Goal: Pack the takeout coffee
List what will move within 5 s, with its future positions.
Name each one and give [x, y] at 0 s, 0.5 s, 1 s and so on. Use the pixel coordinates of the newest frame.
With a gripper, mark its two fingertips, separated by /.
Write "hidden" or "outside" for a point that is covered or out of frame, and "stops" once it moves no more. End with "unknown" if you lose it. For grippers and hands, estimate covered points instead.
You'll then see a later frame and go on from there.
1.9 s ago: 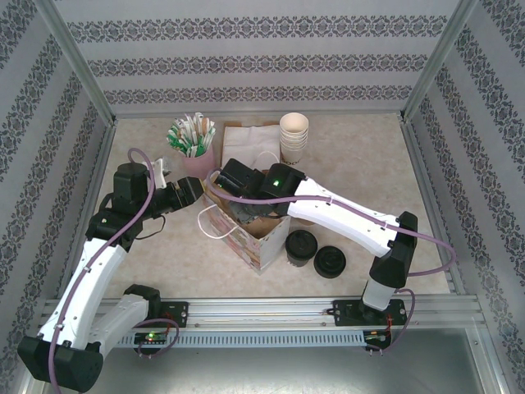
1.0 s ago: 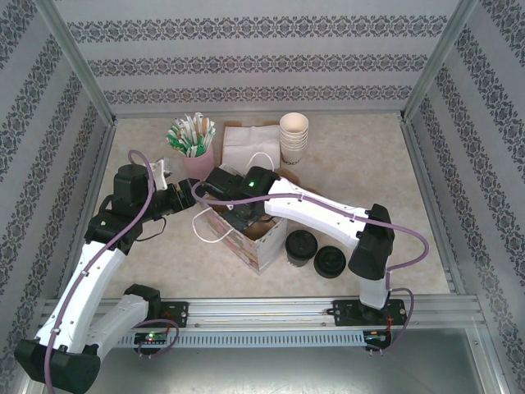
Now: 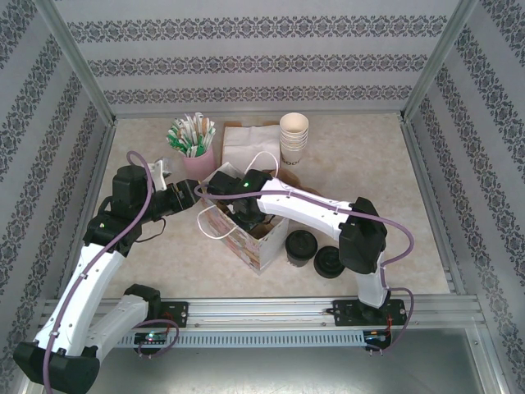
robot's left gripper: [193, 192]/[204, 188] [193, 192]/[203, 188] [192, 191]/[202, 187] [193, 192]/[203, 188] [190, 189]/[201, 185] [181, 185]/[194, 180] [182, 181]/[195, 177] [191, 179]/[205, 176] [194, 181]/[209, 180] stops
robot's right gripper: [242, 230]/[251, 223] [243, 234]/[251, 228] [246, 243]/[254, 236] [245, 243]/[255, 236] [231, 227]/[249, 215] [226, 207]/[246, 195] [246, 202]/[265, 190] [292, 216]/[316, 206] [309, 245]/[336, 238] [295, 252]/[321, 245] [291, 249]/[315, 243]

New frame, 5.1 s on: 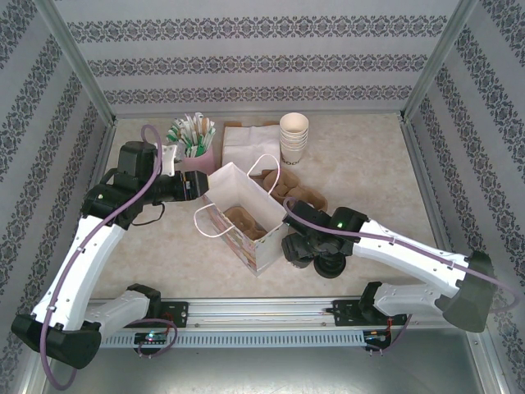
black lidded coffee cup: [303, 250] [303, 250] [305, 251] [305, 252] [305, 252] [305, 247] [311, 227] [316, 207] [309, 186] [289, 172] [257, 187]
robot's left gripper: [194, 183]/[209, 182] [195, 184]/[209, 183] [195, 184]/[210, 183] [196, 185]/[211, 184] [196, 185]/[211, 184] [196, 185]/[211, 184] [192, 184]/[208, 183] [194, 185]/[209, 184] [201, 191]/[215, 190] [210, 199]/[223, 199] [203, 200]/[217, 200]
robot's right gripper: [291, 250]/[315, 243] [292, 249]/[315, 242] [294, 247]/[319, 239] [296, 251]/[319, 244] [295, 251]/[318, 244] [295, 251]/[316, 244] [296, 240]/[317, 234] [310, 213]/[333, 206] [320, 186]/[344, 176] [287, 178]/[310, 166] [257, 197]/[278, 180]

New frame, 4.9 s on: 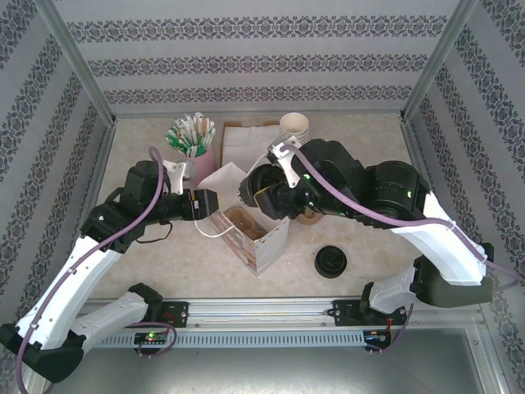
black lidded coffee cup: [261, 185] [242, 195] [242, 204] [254, 224] [256, 227] [253, 225] [245, 218] [239, 212] [237, 212] [239, 216] [240, 217]
robot's left gripper: [206, 201]/[220, 200] [186, 192]/[204, 193] [186, 183]/[203, 183] [199, 182]/[214, 183] [207, 183]/[217, 184] [209, 185]/[217, 185] [201, 183]/[215, 183] [184, 179]/[198, 178] [184, 183]/[196, 181] [187, 184]/[200, 182] [188, 185]/[201, 183]
robot's right gripper: [261, 194]/[282, 178] [238, 201]/[259, 185] [231, 204]/[251, 189] [246, 225]/[264, 210] [246, 224]/[264, 211] [243, 224]/[261, 212] [235, 216]/[253, 204] [229, 212]/[247, 200] [227, 211]/[244, 199] [231, 220]/[248, 208] [232, 220]/[248, 209]

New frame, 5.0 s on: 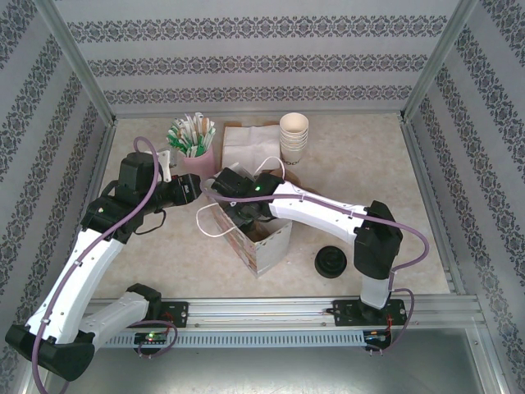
robot's right gripper: [232, 220]/[248, 209] [233, 221]/[250, 210] [235, 222]/[252, 211] [236, 223]/[253, 212] [236, 224]/[253, 213] [237, 228]/[254, 217] [236, 226]/[253, 216] [230, 221]/[253, 208] [225, 214]/[251, 199] [230, 208]/[253, 195] [232, 207]/[255, 194]

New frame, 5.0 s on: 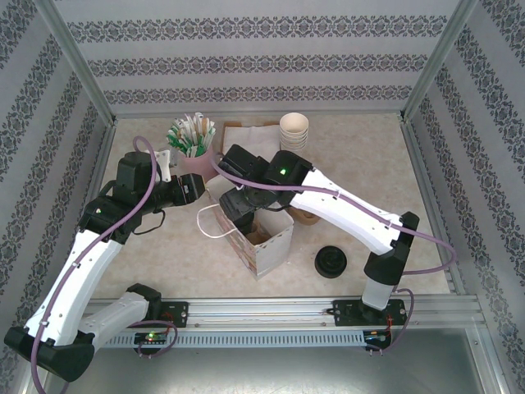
brown paper-wrapped straw: [199, 140] [199, 140] [199, 140] [199, 140] [199, 140] [199, 140] [199, 140] [199, 138] [188, 119] [178, 123] [195, 161]
robot's left gripper: [188, 185]/[203, 183] [189, 183]/[203, 181] [185, 181]/[200, 178] [174, 149]/[184, 147] [189, 119]/[197, 118] [190, 117]/[197, 117] [189, 121]/[195, 121] [194, 123]/[194, 123] [183, 98]/[184, 98] [138, 108]/[138, 108] [170, 149]/[170, 149]
robot's right gripper: [232, 207]/[255, 194] [233, 206]/[257, 193] [246, 182]/[271, 168] [283, 142]/[308, 135] [310, 161]/[331, 158] [314, 172]/[335, 169] [314, 177]/[334, 173] [315, 177]/[335, 173] [316, 177]/[336, 173] [319, 175]/[340, 171] [323, 173]/[343, 171]

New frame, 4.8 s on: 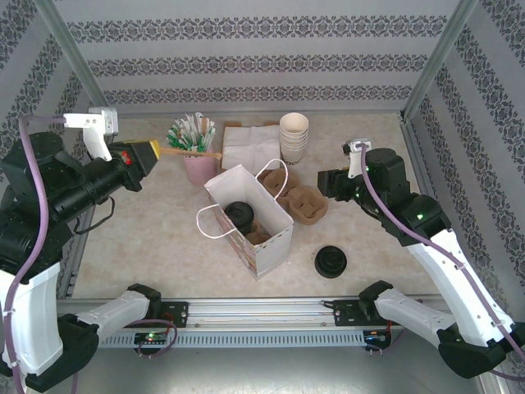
brown paper-wrapped straw: [189, 153] [205, 173] [234, 202] [254, 217] stops
robot's left gripper: [159, 142]/[159, 142] [184, 162]/[184, 162] [215, 177]/[215, 177] [232, 177]/[256, 182] [219, 153]/[240, 155] [204, 162]/[223, 160] [202, 164]/[221, 161] [200, 163]/[219, 160] [206, 161]/[225, 158] stops
robot's right gripper: [322, 174]/[342, 171] [323, 174]/[344, 172] [322, 177]/[344, 175] [321, 182]/[346, 179] [307, 163]/[325, 160] [268, 123]/[277, 120] [248, 131]/[255, 129] [248, 140]/[256, 136] [249, 145]/[258, 141] [253, 153]/[262, 149] [256, 147]/[256, 147]

